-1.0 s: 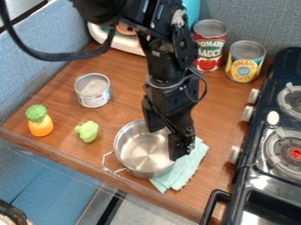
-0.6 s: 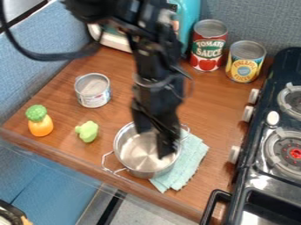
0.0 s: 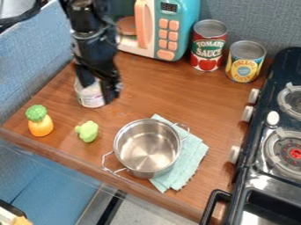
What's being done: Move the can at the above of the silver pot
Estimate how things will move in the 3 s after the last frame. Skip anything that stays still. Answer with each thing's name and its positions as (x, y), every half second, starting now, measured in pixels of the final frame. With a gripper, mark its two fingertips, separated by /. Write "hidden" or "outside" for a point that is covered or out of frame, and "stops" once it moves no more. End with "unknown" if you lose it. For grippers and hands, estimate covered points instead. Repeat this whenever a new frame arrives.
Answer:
short silver can: (93, 90) (93, 90) (93, 90) (117, 94) (140, 98) (170, 104) (194, 110)
black robot gripper: (87, 85)/(109, 102) (56, 71)/(77, 84) (41, 72)/(60, 84) (67, 76)/(87, 88) (92, 80)/(115, 92) (125, 84)/(148, 95) (151, 87)/(174, 99)

